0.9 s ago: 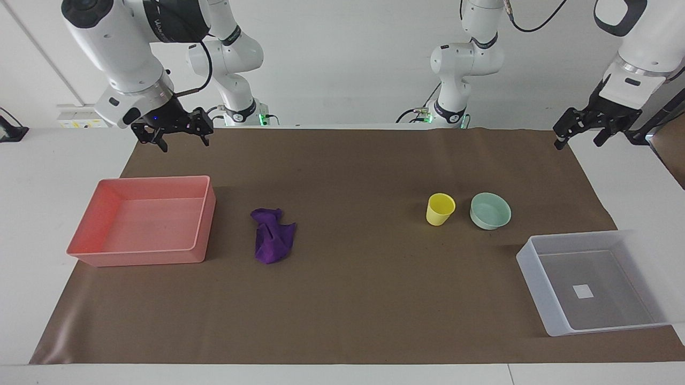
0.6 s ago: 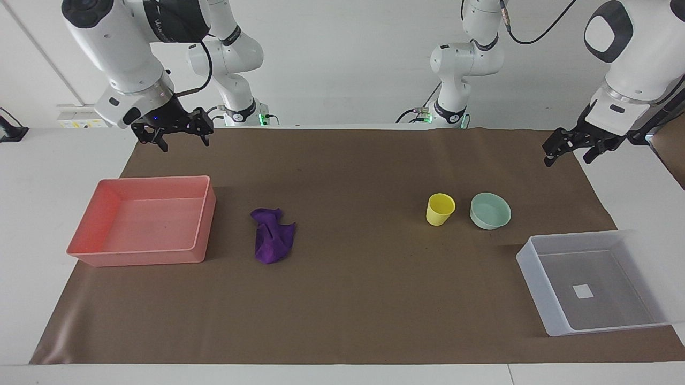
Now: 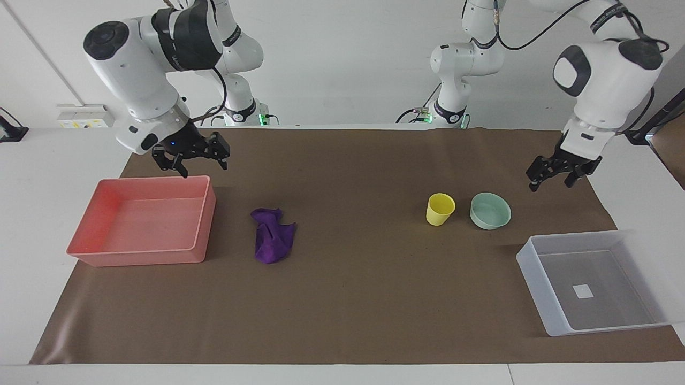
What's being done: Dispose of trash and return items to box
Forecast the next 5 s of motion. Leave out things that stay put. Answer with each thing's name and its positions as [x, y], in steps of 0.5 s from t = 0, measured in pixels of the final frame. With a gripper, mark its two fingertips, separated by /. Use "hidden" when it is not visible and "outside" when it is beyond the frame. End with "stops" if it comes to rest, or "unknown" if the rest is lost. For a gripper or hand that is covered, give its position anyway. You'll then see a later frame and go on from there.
purple cloth: [274, 235] [274, 235] [274, 237] [268, 237] [240, 222] [185, 207] [169, 210] [179, 224] stops
green bowl: [490, 211] [490, 211] [491, 210] [512, 204] [569, 244] [585, 283] [577, 293] stops
robot's left gripper: [539, 186]/[572, 182] [493, 214]/[520, 211] [491, 215]/[510, 212] [516, 203]/[517, 203] [599, 233]/[600, 233] [598, 279]/[599, 279] [581, 291]/[592, 284] [588, 212]/[613, 204] [547, 162]/[582, 155] [479, 202]/[508, 196] [448, 213]/[468, 209]
robot's right gripper: [187, 174]/[223, 167] [240, 227]/[272, 219] [256, 248]/[280, 242] [265, 247]/[269, 246] [236, 231]/[241, 230] [170, 214]/[174, 213] [160, 219]/[164, 219] [158, 223]/[176, 220] [157, 214]/[190, 210] [153, 190]/[190, 185] [146, 156]/[184, 151]

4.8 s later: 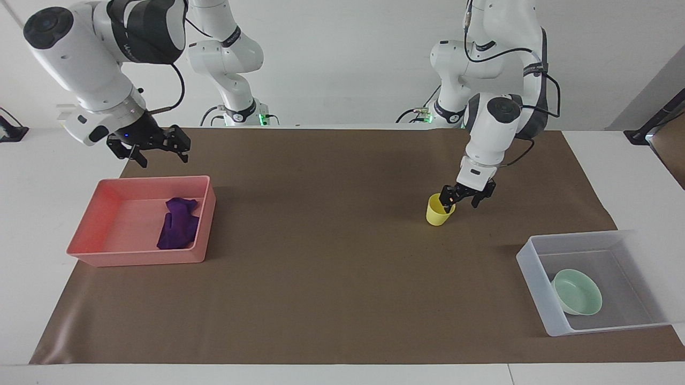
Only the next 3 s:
yellow cup: [440, 209] [444, 210] [474, 216] [558, 243] [594, 283] [581, 287] [580, 288]
robot's left gripper: [448, 211]/[474, 206] [455, 213]/[460, 212] [471, 206]/[472, 206] [596, 235]/[597, 235] [605, 277]/[606, 277] [594, 283]/[604, 276] [577, 241]/[604, 231]
robot's right gripper: [147, 165]/[185, 160] [148, 148]/[186, 143] [151, 148]/[190, 143] [157, 149]/[195, 143] stops

